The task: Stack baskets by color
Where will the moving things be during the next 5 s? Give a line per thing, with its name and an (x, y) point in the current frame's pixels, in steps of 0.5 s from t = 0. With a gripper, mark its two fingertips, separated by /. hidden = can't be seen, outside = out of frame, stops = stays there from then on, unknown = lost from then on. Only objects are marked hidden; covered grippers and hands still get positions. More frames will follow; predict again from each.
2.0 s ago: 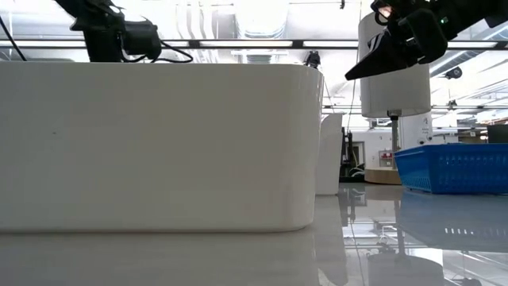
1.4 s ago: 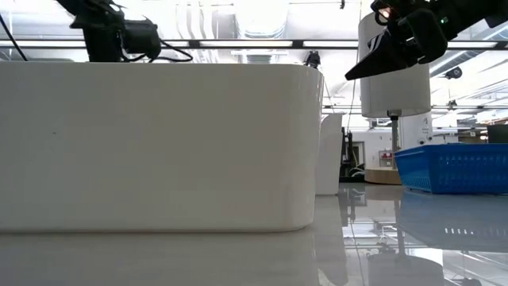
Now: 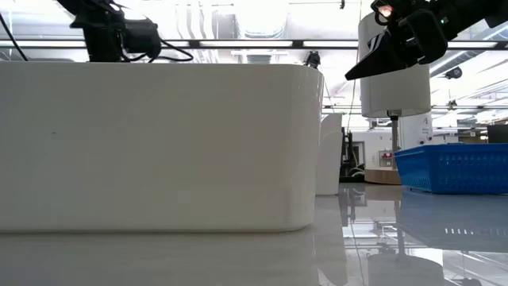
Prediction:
robot's left gripper: (122, 126)/(116, 131) (121, 129)/(117, 131) (119, 130)/(119, 130) (125, 122)/(125, 122) (125, 124)/(124, 124) (127, 126)/(123, 129) (124, 135)/(121, 137) (124, 134)/(124, 134) (120, 135)/(119, 135) (125, 139)/(124, 139) (124, 139)/(124, 139)

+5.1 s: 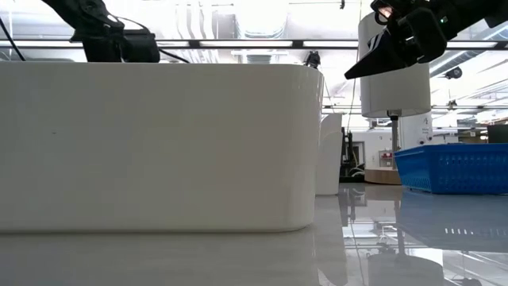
robot's left gripper: (124, 139)/(124, 139) (122, 144)/(122, 144) (119, 149)/(118, 149) (122, 146)/(120, 148) (131, 137)/(129, 139) (156, 119)/(156, 119) (164, 114)/(164, 114) (183, 101)/(183, 99) (195, 107)/(195, 106) (206, 98)/(207, 97) (217, 81)/(219, 78)
robot's right gripper: (346, 75)/(346, 75) (346, 75)/(346, 75) (346, 75)/(346, 75) (346, 75)/(346, 75) (346, 75)/(346, 75) (346, 75)/(346, 75) (346, 75)/(346, 75) (346, 75)/(346, 75) (347, 74)/(347, 74) (340, 66)/(340, 66) (349, 49)/(349, 49)

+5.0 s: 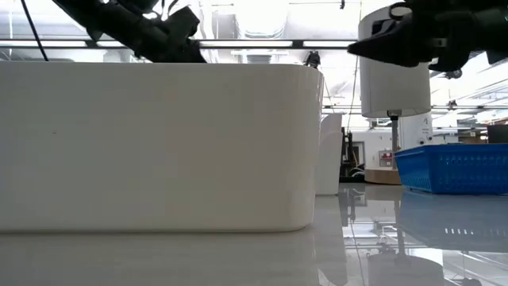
blue plastic basket: hidden hidden hidden hidden hidden hidden hidden hidden hidden (231, 30) (239, 23)
robot's left gripper: (217, 81)/(219, 78) (210, 74)/(214, 72) (207, 72)/(211, 70) (208, 72)/(212, 70) (196, 104)/(199, 103) (200, 119)/(201, 121) (202, 144)/(202, 149) (198, 166)/(198, 169) (205, 124)/(205, 124) (205, 26)/(205, 26) (202, 5)/(202, 5)
robot's right gripper: (349, 49)/(349, 49) (373, 56)/(372, 57) (374, 51)/(374, 51) (374, 48)/(374, 48) (356, 60)/(356, 60) (359, 82)/(359, 82) (370, 85)/(370, 85) (373, 96)/(373, 96) (370, 94)/(370, 94) (355, 55)/(353, 56) outside

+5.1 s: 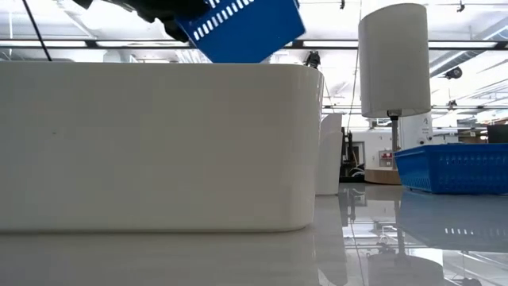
blue plastic basket: (240, 21) (260, 19) (267, 16) (297, 23) (388, 75) (452, 115) (463, 132) (461, 144) (460, 149) stops
robot's left gripper: (207, 5)/(207, 5) (221, 1)/(221, 1) outside outside (218, 19)/(220, 20) (221, 26)/(223, 29) (221, 26)/(223, 29) (221, 27)/(223, 28) (221, 27)/(223, 28) (220, 30)/(222, 32) (218, 39)/(219, 42)
robot's right gripper: outside outside outside outside (389, 72)/(389, 72) (444, 120)/(444, 120) (448, 138)/(443, 136) (450, 130)/(442, 129) (428, 90)/(426, 91) (404, 106)/(414, 108) (395, 128)/(405, 127)

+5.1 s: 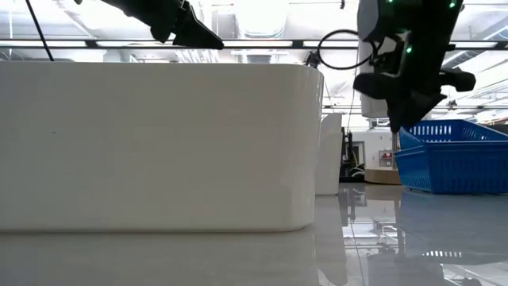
blue plastic basket: (460, 149) (455, 149) (450, 149) (451, 154) (452, 159) stops
white plastic bin: (152, 147) (152, 147) (152, 147) (152, 147) (152, 147) (152, 147) (152, 147) (154, 143) (165, 121) (175, 100) (195, 66)
robot's left gripper: (218, 39)/(219, 42) (218, 39)/(220, 42) (218, 39)/(220, 41) (218, 39)/(220, 41) (218, 39)/(220, 41) (219, 39)/(220, 40) outside outside (147, 42)/outside (133, 69)/(129, 63) outside
robot's right gripper: (395, 132)/(404, 131) (398, 135)/(401, 134) (399, 130)/(400, 130) (404, 112)/(405, 112) (405, 129)/(407, 128) (400, 124)/(407, 122) (375, 80)/(375, 82) (373, 62)/(371, 66) (378, 77)/(375, 80) (379, 79)/(375, 81) (391, 64)/(380, 70)

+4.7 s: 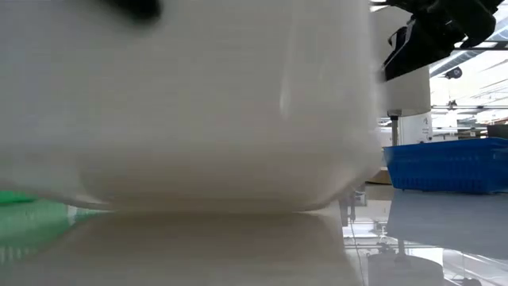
white plastic bin: (179, 91) (206, 50) (233, 8) (243, 0) (250, 0) (255, 0) (277, 10) (283, 37) (292, 60) (286, 83) (274, 99)
robot's left gripper: outside outside outside outside outside outside outside outside outside outside/(151, 6) (139, 1)/(149, 9)
robot's right gripper: (379, 79)/(375, 81) (401, 42)/(383, 54) outside outside outside outside outside outside (273, 8)/(273, 8) (231, 40)/(231, 40) (211, 70)/(212, 71)

